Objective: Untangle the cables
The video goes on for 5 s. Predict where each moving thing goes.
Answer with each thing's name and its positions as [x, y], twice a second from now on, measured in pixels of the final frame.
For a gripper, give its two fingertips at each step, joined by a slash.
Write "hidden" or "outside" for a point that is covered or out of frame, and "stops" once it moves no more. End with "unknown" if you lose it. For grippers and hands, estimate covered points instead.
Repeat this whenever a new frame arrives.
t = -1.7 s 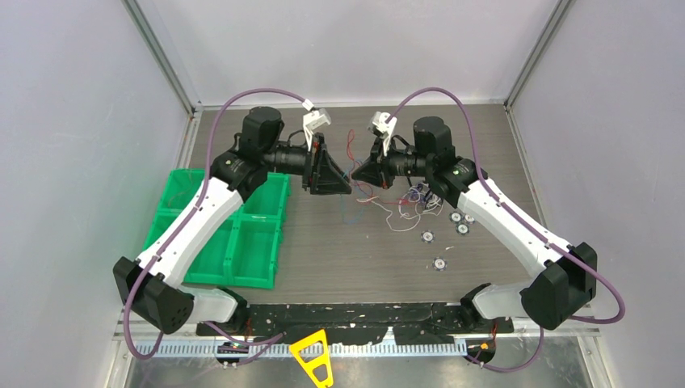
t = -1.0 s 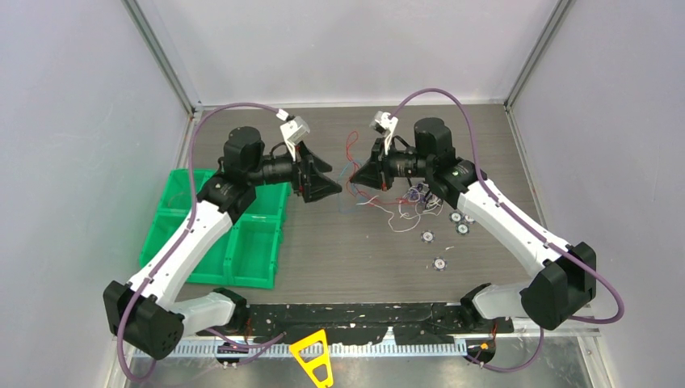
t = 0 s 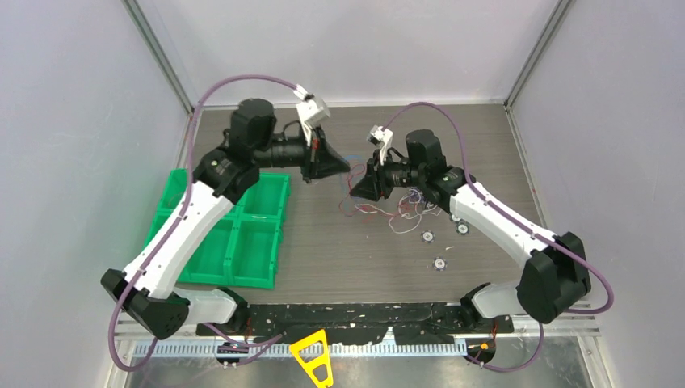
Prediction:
blue cable: [350, 181] [277, 109] [231, 117] [223, 161] [224, 186] [225, 194] [225, 195] [225, 195] hidden [225, 195] [225, 195]
red cable: [372, 196] [365, 217] [365, 222] [367, 221] [373, 223] [374, 225] [376, 224] [378, 222] [380, 214] [371, 215] [363, 231]
white cable: [404, 214] [399, 222] [398, 224] [399, 224] [399, 226] [399, 226] [401, 225] [401, 224] [398, 220] [383, 215] [374, 228]
white cable: [422, 204] [421, 206] [422, 207] [423, 207] [423, 207] [423, 207] [425, 204] [426, 204] [421, 204] [390, 203] [378, 214]
black cable: [427, 199] [424, 201] [426, 202] [426, 203] [426, 203] [426, 203] [428, 201] [429, 201] [424, 200] [394, 202] [383, 214]
purple cable: [417, 198] hidden hidden hidden hidden hidden [423, 195] [423, 197] [419, 197] [392, 197] [377, 205]
robot's left gripper: [350, 165]/[350, 166] [267, 80]/[268, 81] [204, 79]/[204, 79] [213, 136]/[214, 136] [208, 158]/[209, 158] [223, 184]/[225, 184] [195, 151]/[225, 162] [227, 136]/[256, 158] [303, 180]/[316, 209] [343, 195]/[348, 223] [366, 181]/[367, 197]
robot's right gripper: [351, 193]/[354, 188] [358, 210]/[363, 205] [371, 215]/[372, 214] [374, 217]/[375, 216] [373, 217]/[374, 217] [375, 218]/[376, 217] [390, 203]/[406, 188] [412, 212]/[431, 199] [404, 201]/[405, 200] [388, 194]/[389, 194] [382, 206]/[382, 205]

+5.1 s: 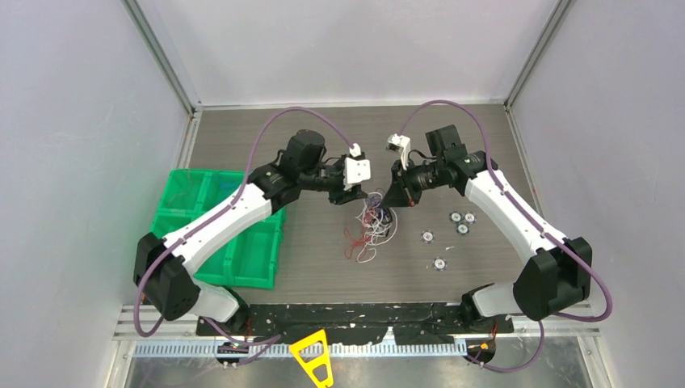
red cable: [362, 233] [364, 235] [366, 236] [363, 231] [368, 231] [372, 230] [375, 230] [378, 230] [378, 230] [373, 202] [371, 201]
white cable: [374, 229] [376, 233] [376, 222] [348, 164] [310, 130] [294, 118] [295, 123] [295, 128] [290, 115] [323, 140] [332, 148]
white cable: [377, 215] [379, 225] [380, 226] [376, 230] [380, 228] [383, 227] [383, 227] [384, 227] [384, 227] [378, 192] [378, 201]
black cable: [382, 215] [382, 216] [384, 221] [383, 215] [387, 211] [391, 210] [393, 212] [395, 213] [395, 213] [391, 176] [392, 193]
purple cable: [376, 206] [380, 213] [378, 211] [371, 200] [377, 200] [379, 201] [377, 203] [376, 205] [375, 206] [393, 167] [390, 210]
robot's left gripper: [368, 182]/[369, 197] [372, 191]/[372, 192] [367, 165]/[368, 166] [289, 67]/[290, 68] [206, 12]/[207, 13] outside [208, 38]/[209, 39] [236, 48]/[236, 48] [216, 38]/[217, 38] [272, 132]/[273, 133] [288, 142]/[289, 143]
robot's right gripper: [381, 205]/[382, 204] [377, 203]/[386, 192] [359, 190]/[370, 181] [378, 210]/[385, 206] [385, 209]/[386, 209] [401, 209]/[403, 208] [398, 215]/[412, 206] [346, 189]/[359, 167] [346, 189]/[346, 188] [368, 113]/[368, 112] [367, 130]/[367, 129]

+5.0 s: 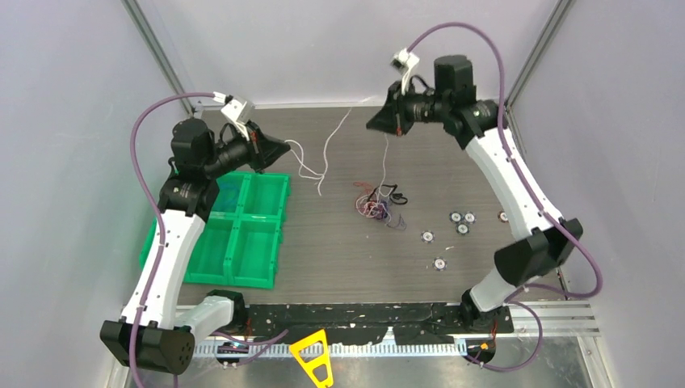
red cable: [370, 201] [381, 197] [384, 162] [392, 177] [395, 178] [395, 177] [389, 181] [381, 184] [380, 182] stops
white cable: [333, 149] [339, 155] [340, 159] [363, 172] [364, 168] [349, 181] [335, 167] [320, 135] [286, 108] [262, 141] [255, 167]
white cable: [378, 203] [391, 203] [383, 162] [376, 185] [380, 183] [381, 180] [372, 182] [367, 181] [369, 176] stops
black cable: [392, 195] [402, 196] [388, 167] [370, 195] [369, 194] [367, 192] [364, 189] [360, 183] [359, 179] stops
purple cable: [390, 215] [406, 219] [379, 141] [385, 204] [384, 203] [384, 203] [378, 203] [370, 201] [364, 198] stops
robot's left gripper: [289, 144]/[290, 144] [297, 152]/[298, 152] [300, 149]/[301, 150] [347, 167]/[348, 170] [373, 157]/[378, 173] [376, 161]/[376, 162] [357, 152]/[358, 152] [351, 126]/[352, 126] [296, 40]/[296, 41] [278, 79]/[278, 79] [267, 127]/[268, 127]
robot's right gripper: [369, 124]/[369, 123] [365, 141]/[365, 140] [385, 94]/[386, 93] [345, 134]/[346, 134] [341, 134]/[341, 133] [345, 129]/[346, 127] [382, 173]/[396, 160] [349, 193]/[358, 185] [373, 191]/[374, 191] [371, 200]/[390, 188] [378, 202]/[397, 187]

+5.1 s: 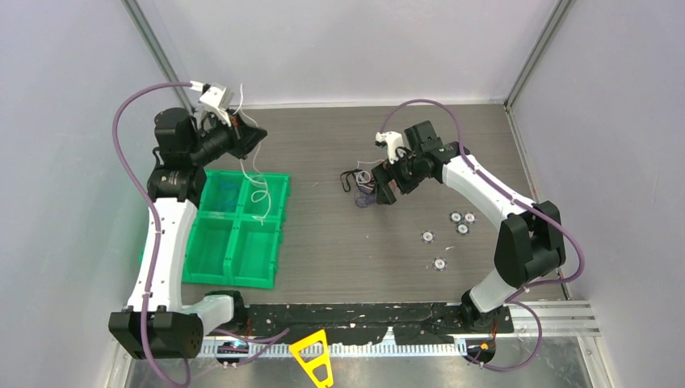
white cable: [255, 169] [256, 174] [252, 162] [256, 177] [256, 186] [257, 191] [262, 188] [269, 183] stops
robot's left gripper: [265, 130]/[266, 131] [269, 154]/[269, 154] [259, 112]/[260, 113] [266, 154]/[266, 154] [265, 164]/[266, 164] [264, 173]/[265, 173] [259, 190]/[268, 195] [252, 189]/[265, 198] [244, 145]/[262, 152] [254, 151]/[269, 153] [267, 161]/[268, 161]
robot's right gripper: [378, 202]/[397, 187] [380, 201]/[399, 187] [381, 204]/[400, 190] [382, 205]/[402, 191] [382, 206]/[401, 192] [384, 207]/[403, 194] [384, 210]/[403, 197] stops

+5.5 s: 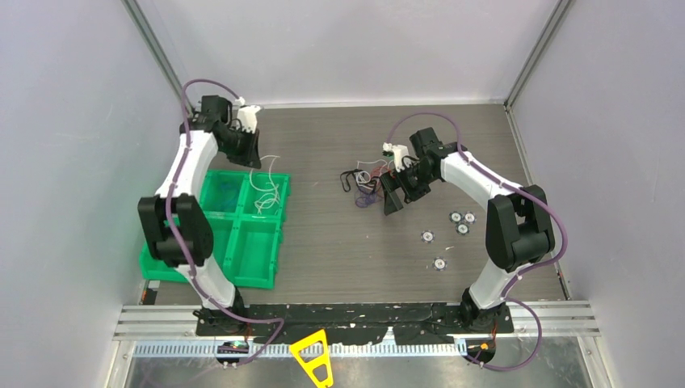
red cable: [377, 180] [377, 180] [377, 180] [379, 182] [375, 184] [373, 191] [372, 206] [367, 217] [364, 221] [362, 222] [373, 217]
white cable: [366, 175] [366, 175] [366, 175] [366, 175] [363, 179] [363, 203] [365, 213] [364, 222] [363, 226] [362, 228] [355, 202]
black cable: [354, 180] [354, 180] [354, 180] [354, 180] [353, 180] [358, 191] [364, 215] [358, 227] [357, 233] [357, 238] [365, 218]
purple cable: [365, 198] [365, 198] [365, 198] [364, 198] [364, 200] [380, 217] [391, 228] [390, 234] [388, 240] [386, 245] [375, 257]
robot's left gripper: [261, 166]/[261, 166] [260, 201]/[260, 202] [242, 168]/[264, 175] [253, 148]/[279, 164] [297, 172]/[316, 187] [332, 194]/[342, 205] [339, 191]/[343, 197] [347, 189]/[351, 194] [359, 203]/[362, 208] [369, 211]/[369, 211] [338, 166]/[338, 166]
robot's right gripper: [386, 213]/[405, 202] [386, 213]/[405, 202] [388, 212]/[407, 201] [375, 192]/[396, 182] [371, 193]/[372, 193] [376, 201]/[376, 200] [381, 205]/[381, 203] [379, 218]/[378, 215] [376, 221]/[376, 219] [377, 223]/[376, 219] [398, 225]/[398, 220]

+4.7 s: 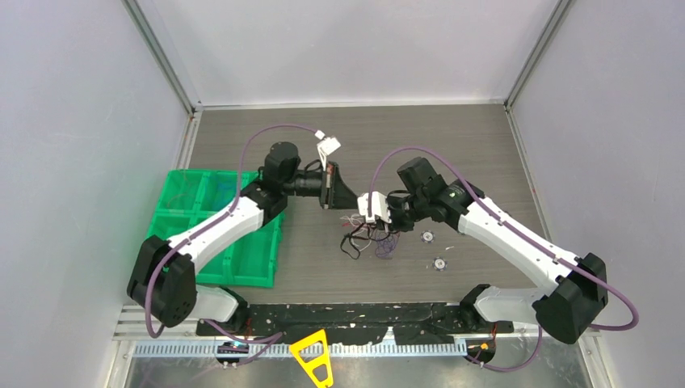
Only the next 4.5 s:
red cable: [362, 223] [363, 205] [350, 212] [342, 219] [340, 218] [351, 219] [364, 216] [369, 213] stops
white cable: [362, 229] [348, 192] [339, 180] [334, 166] [304, 120] [292, 109] [296, 98] [295, 92] [298, 101] [307, 126]
black cable: [358, 239] [344, 210] [332, 205] [330, 200] [336, 192] [345, 193] [347, 189] [348, 187] [353, 189] [358, 189]
robot's left gripper: [363, 203]/[363, 203] [328, 144]/[328, 145] [321, 117]/[321, 117] [321, 110]/[321, 110] [272, 55]/[272, 56] [188, 3]/[189, 4] [273, 43]/[274, 43] [258, 31]/[258, 31] [253, 27]/[254, 28] [270, 82]/[270, 82]
robot's right gripper: [381, 228]/[380, 221] [404, 225]/[404, 221] [384, 214]/[395, 192] [315, 190]/[329, 169] [338, 206]/[345, 200] [370, 213]/[382, 205] [353, 199]/[365, 175] [348, 190]/[361, 168] [353, 173]/[362, 158] [374, 110]/[375, 109]

